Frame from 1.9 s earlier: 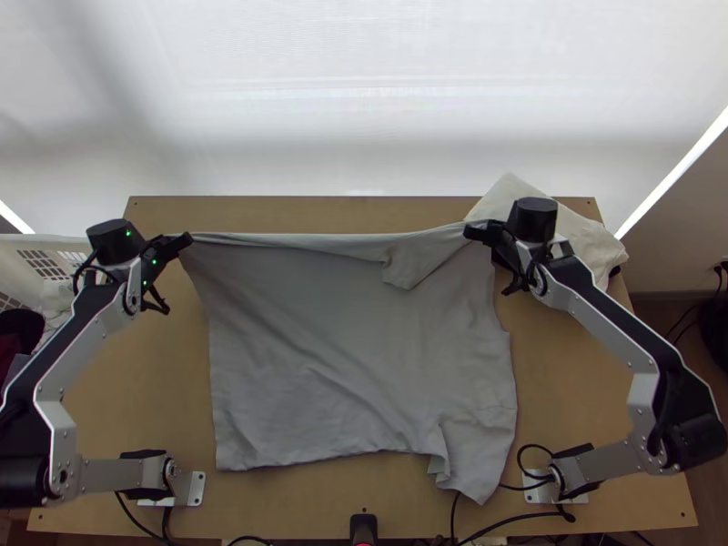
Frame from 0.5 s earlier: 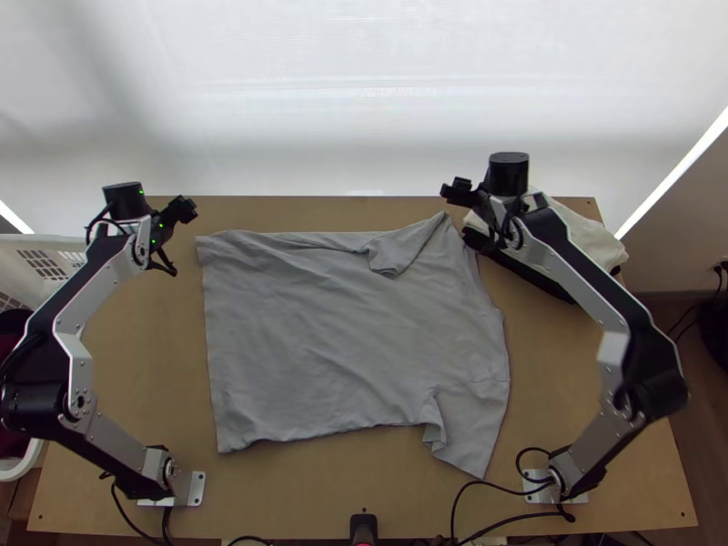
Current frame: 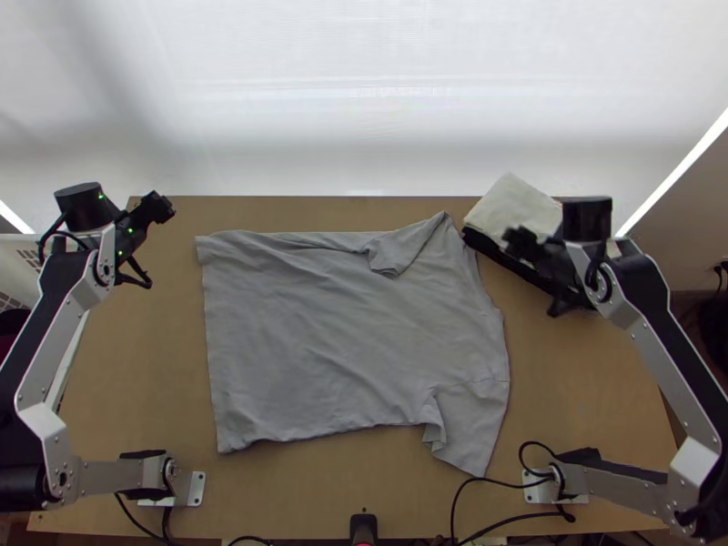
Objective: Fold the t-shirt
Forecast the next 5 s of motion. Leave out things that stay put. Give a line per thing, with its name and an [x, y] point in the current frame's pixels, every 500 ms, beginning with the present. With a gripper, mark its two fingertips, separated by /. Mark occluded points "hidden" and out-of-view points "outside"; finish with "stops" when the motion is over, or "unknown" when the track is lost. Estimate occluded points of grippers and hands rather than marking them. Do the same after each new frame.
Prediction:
robot's left gripper: [150, 210]/[150, 210] [149, 220]/[149, 220] [148, 222]/[148, 222] [148, 223]/[148, 223] [151, 231]/[151, 231] [199, 336]/[199, 336] [214, 416]/[214, 416] [209, 440]/[209, 440] [220, 447]/[220, 447] [224, 448]/[224, 448] [226, 440]/[226, 440]
robot's right gripper: [521, 248]/[521, 248] [526, 347]/[526, 347] [519, 376]/[519, 376] [510, 381]/[510, 381] [501, 383]/[501, 383] [500, 383]/[500, 383] [500, 382]/[500, 382] stops

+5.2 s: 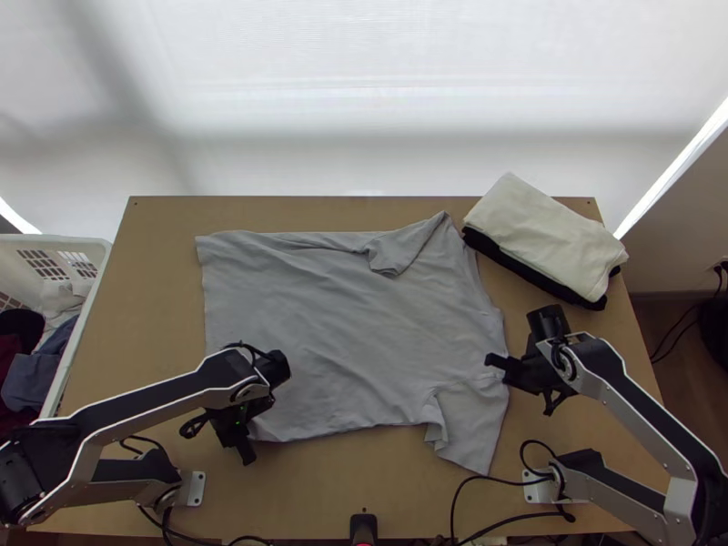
grey t-shirt: [355, 336] [362, 312] [356, 275] [339, 206] [325, 147] [347, 192] [364, 288] [342, 377] [336, 389] [339, 381] [340, 364]
robot's left gripper: [228, 435]/[228, 435] [245, 351]/[245, 351] [219, 259]/[219, 259] [141, 148]/[141, 148] [61, 56]/[61, 56] outside outside [18, 269]/[18, 269] [140, 275]/[140, 275] [171, 260]/[171, 260] [180, 250]/[180, 250]
robot's right gripper: [504, 378]/[504, 378] [523, 307]/[523, 307] [536, 242]/[536, 242] [549, 147]/[549, 147] [568, 28]/[568, 28] outside outside [634, 248]/[634, 248] [520, 268]/[520, 268] [487, 263]/[487, 263] [477, 235]/[477, 235]

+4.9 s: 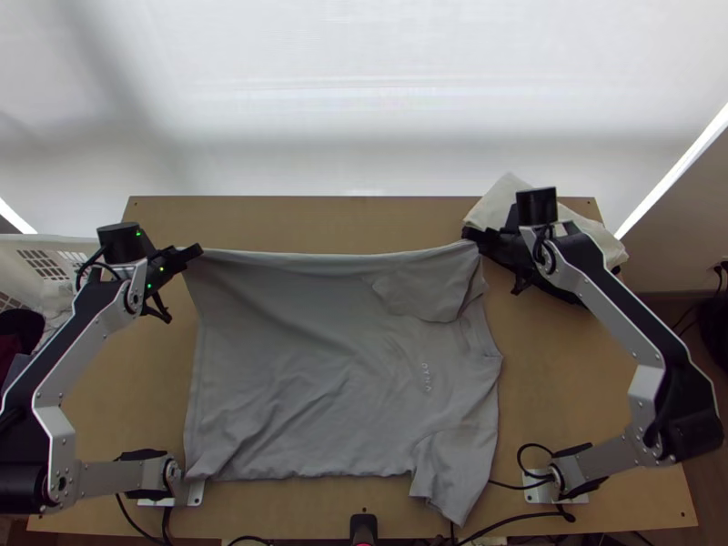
grey t-shirt: [340, 367] [339, 349] [338, 334] [338, 331] [339, 340] [340, 348] stops
robot's left gripper: [177, 251]/[177, 251] [188, 239]/[188, 239] [189, 225]/[189, 225] [195, 236]/[195, 236] [190, 252]/[190, 252] [194, 281]/[194, 281] [195, 289]/[195, 289] [197, 304]/[197, 304] [182, 291]/[182, 291] [173, 283]/[173, 283] [172, 285]/[172, 285]
robot's right gripper: [481, 240]/[481, 240] [469, 222]/[469, 222] [466, 202]/[466, 202] [470, 211]/[470, 211] [476, 237]/[476, 237] [474, 261]/[474, 261] [476, 282]/[476, 282] [481, 284]/[481, 284] [494, 331]/[494, 331] [492, 402]/[492, 402] [487, 416]/[487, 416]

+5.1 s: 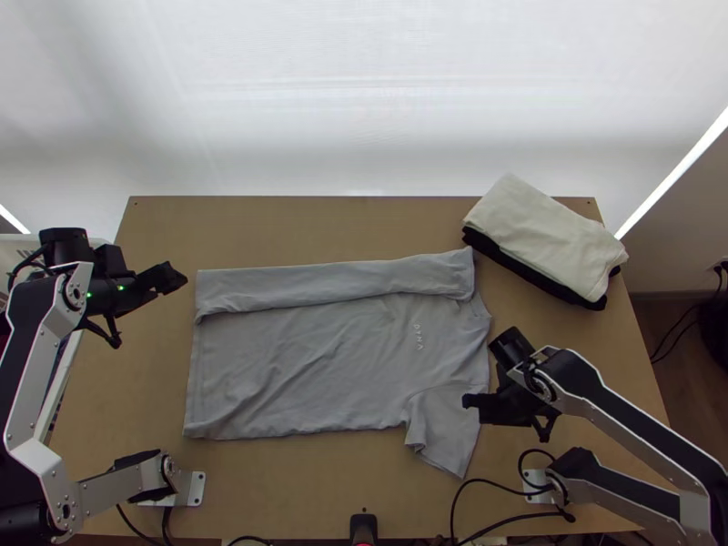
grey t-shirt: [340, 350] [340, 350] [340, 350] [340, 350] [340, 350] [340, 350] [340, 350] [341, 348] [343, 345] [345, 338] [341, 324]
robot's left gripper: [172, 285]/[172, 285] [172, 285]/[172, 285] [181, 322]/[181, 322] [161, 395]/[161, 395] [172, 434]/[172, 434] [186, 433]/[186, 433] [195, 431]/[195, 431] [191, 422]/[191, 422] [196, 392]/[196, 392] [187, 377]/[187, 377] [185, 348]/[185, 348]
robot's right gripper: [485, 418]/[485, 418] [476, 423]/[476, 423] [469, 423]/[469, 423] [468, 422]/[468, 422] [468, 422]/[468, 422] [468, 422]/[468, 422] [468, 422]/[468, 422] [474, 420]/[474, 420] [473, 387]/[473, 387] [485, 371]/[485, 371] [481, 345]/[481, 345]

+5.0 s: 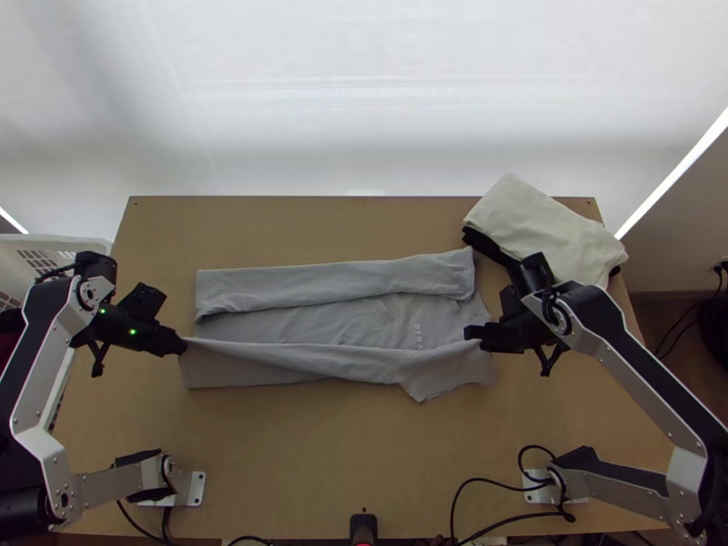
grey t-shirt: [341, 324] [338, 316] [335, 308] [334, 302] [336, 300] [337, 299] [337, 299] [337, 299] [337, 299] [333, 300] [304, 302]
robot's left gripper: [185, 348]/[185, 348] [185, 314]/[185, 314] [181, 287]/[192, 287] [185, 275]/[196, 274] [197, 276]/[197, 276] [193, 276]/[193, 276] [172, 281]/[172, 281] [172, 292]/[172, 292] [193, 300]/[193, 300] [232, 294]/[232, 294] [177, 298]/[177, 298]
robot's right gripper: [481, 345]/[481, 345] [477, 319]/[477, 319] [465, 267]/[465, 267] [457, 251]/[457, 251] [453, 246]/[453, 246] [455, 238]/[455, 238] [478, 202]/[478, 202] [492, 190]/[492, 190] [500, 186]/[500, 186] [505, 175]/[505, 175] [510, 174]/[510, 174]

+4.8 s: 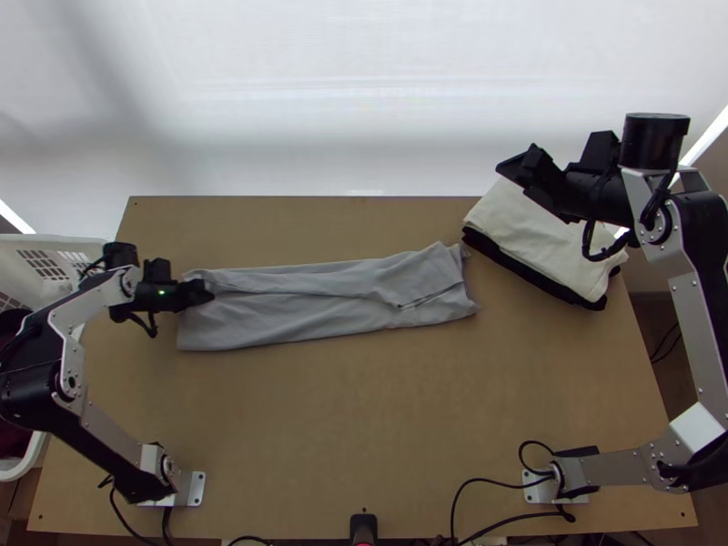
grey t-shirt: [326, 300] [270, 304] [291, 297] [313, 291] [332, 286] [342, 287] stops
robot's left gripper: [211, 296]/[211, 296] [151, 299]/[151, 299] [225, 256]/[225, 256] [287, 242]/[287, 242] [334, 241]/[334, 241] [373, 248]/[373, 248] [387, 228]/[387, 228] [318, 179]/[318, 179] [260, 161]/[260, 161] [249, 165]/[249, 165] [245, 166]/[245, 166]
robot's right gripper: [510, 174]/[510, 174] [509, 175]/[509, 175] [508, 175]/[508, 175] [508, 175]/[508, 175] [509, 176]/[509, 176] [507, 177]/[507, 177] [486, 200]/[486, 200] [435, 247]/[435, 247] [412, 270]/[412, 270] [405, 281]/[405, 281] [364, 287]/[364, 287]

